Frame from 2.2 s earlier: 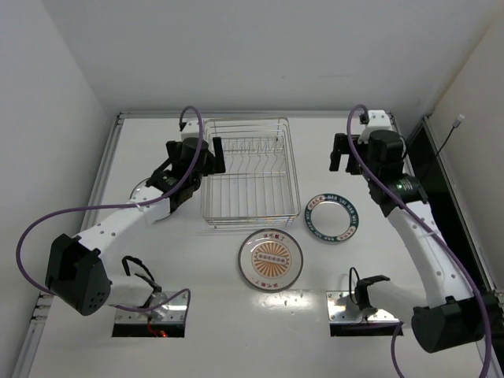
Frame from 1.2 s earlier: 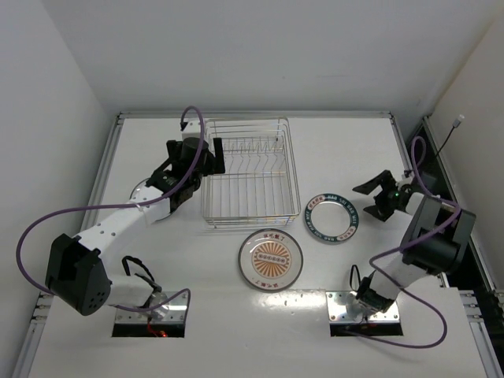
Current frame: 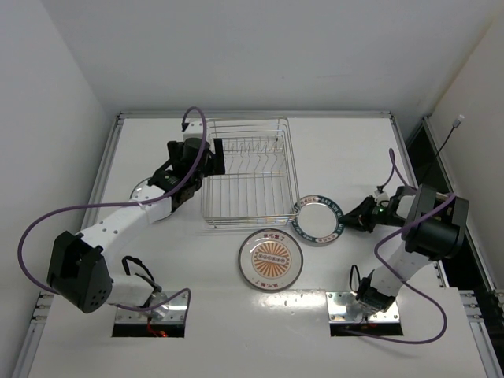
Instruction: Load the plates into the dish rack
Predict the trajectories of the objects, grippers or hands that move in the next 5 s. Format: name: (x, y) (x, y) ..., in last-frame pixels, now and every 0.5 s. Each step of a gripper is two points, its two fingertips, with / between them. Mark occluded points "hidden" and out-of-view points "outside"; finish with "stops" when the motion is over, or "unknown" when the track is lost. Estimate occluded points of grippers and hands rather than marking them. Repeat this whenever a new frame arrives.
green-rimmed plate: (318, 219) (322, 211) (323, 148) (289, 129) (290, 137) (289, 137) (279, 145) stops
orange sunburst plate: (271, 260) (271, 260) (271, 260) (271, 260) (271, 260) (271, 260) (271, 260) (271, 260) (271, 260) (270, 258) (275, 248)
robot's left gripper: (188, 160)/(217, 158) (186, 160)/(215, 159) (179, 163)/(208, 160) (176, 164)/(205, 160) (175, 164)/(204, 160) (175, 164)/(204, 160) (175, 164)/(204, 160) (174, 163)/(203, 160) (172, 163)/(201, 159) stops
robot's right gripper: (340, 221)/(340, 221) (344, 217)/(344, 217) (349, 134)/(349, 134) (308, 134)/(308, 134) (308, 130)/(308, 130) (309, 129)/(309, 129) (286, 142)/(287, 142) (299, 154)/(322, 154) (298, 263)/(312, 272) (289, 262)/(294, 268) (296, 264)/(296, 264)

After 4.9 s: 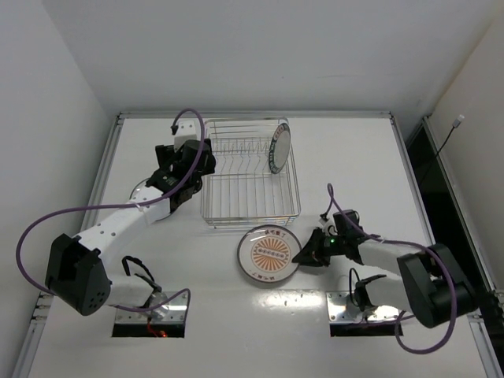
orange sunburst plate: (269, 254) (292, 233) (307, 140) (278, 129) (270, 131) (275, 130) (273, 140) (271, 147) (273, 146) stops
robot's left gripper: (171, 163)/(200, 158) (168, 163)/(197, 158) (166, 163)/(196, 158) (166, 164)/(195, 159) (166, 165)/(195, 159) (165, 164)/(195, 159) (163, 166)/(193, 160) (159, 171)/(187, 164) (165, 183)/(189, 182) (167, 192)/(186, 193) (163, 191)/(164, 191)
robot's right gripper: (293, 262)/(293, 262) (319, 240)/(320, 240) (324, 145)/(325, 145) (288, 121)/(288, 121) (281, 133)/(281, 133) (292, 122)/(292, 122) (284, 143)/(284, 143) (262, 155)/(284, 155) (248, 129)/(277, 132) (256, 133)/(285, 136) (276, 123)/(305, 127)

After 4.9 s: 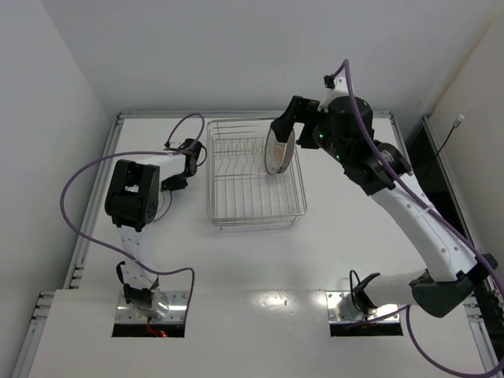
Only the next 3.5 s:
white plate with thin rings: (146, 199) (141, 194) (203, 123) (252, 137) (261, 143) (265, 147) (268, 149) (269, 149)
robot's left gripper: (163, 191)/(167, 190) (159, 192)/(159, 192) (196, 101)/(196, 101) (254, 121)/(254, 121) (259, 123)/(259, 123) (262, 135)/(262, 135) (266, 114)/(292, 107) (186, 172)/(217, 174)
robot's right gripper: (274, 124)/(302, 128) (284, 125)/(313, 130) (292, 135)/(321, 139) (306, 138)/(335, 141) (308, 142)/(338, 145) (311, 145)/(341, 147) (311, 158)/(342, 160) (322, 190)/(354, 190)

